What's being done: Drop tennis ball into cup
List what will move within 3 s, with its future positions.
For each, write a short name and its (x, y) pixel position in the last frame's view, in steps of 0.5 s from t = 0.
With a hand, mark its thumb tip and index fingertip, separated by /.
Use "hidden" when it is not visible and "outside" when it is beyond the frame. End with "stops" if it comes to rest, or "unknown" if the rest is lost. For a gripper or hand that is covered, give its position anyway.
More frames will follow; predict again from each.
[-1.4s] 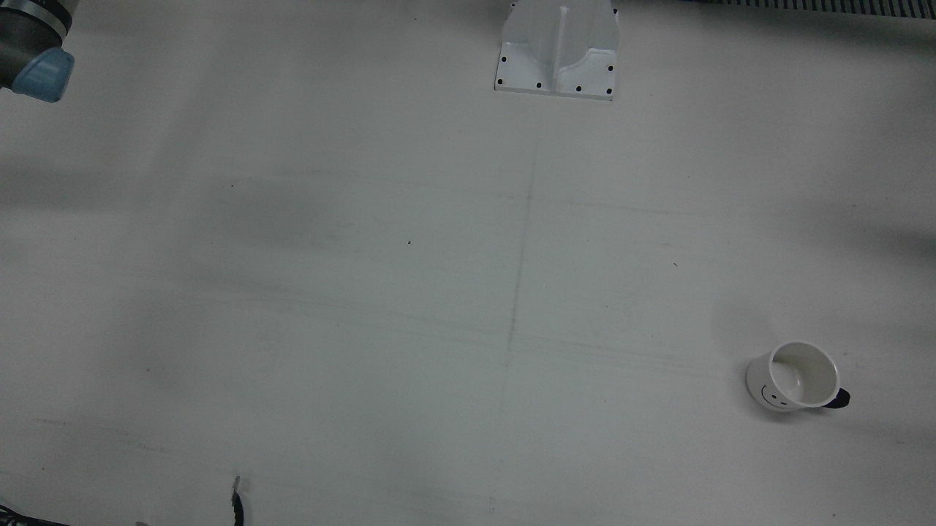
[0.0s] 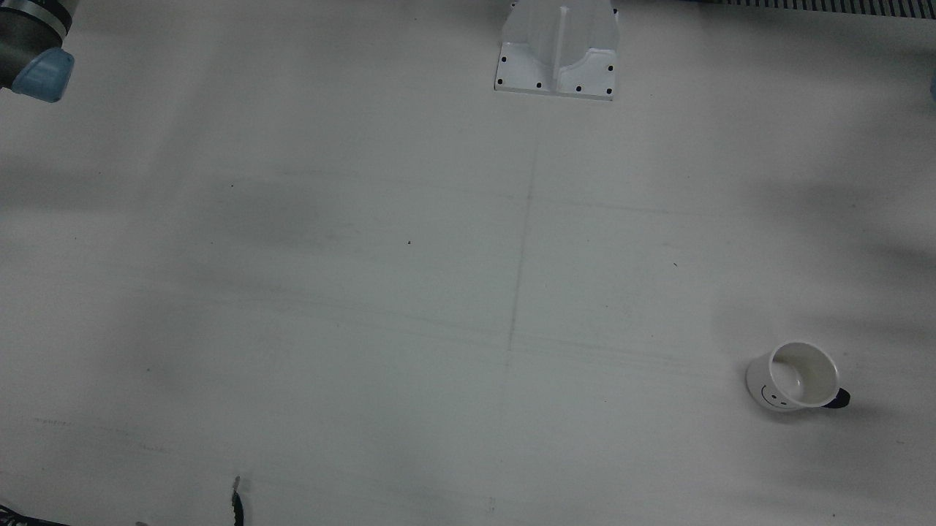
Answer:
yellow-green tennis ball: hidden hidden (873, 352) (845, 363) (832, 359) (813, 368) (792, 382)
five-fingered robot hand: outside outside (803, 330)/(805, 413) (779, 339)/(783, 420) (775, 322)/(777, 423) (803, 306)/(801, 419) (843, 291)/(837, 412)

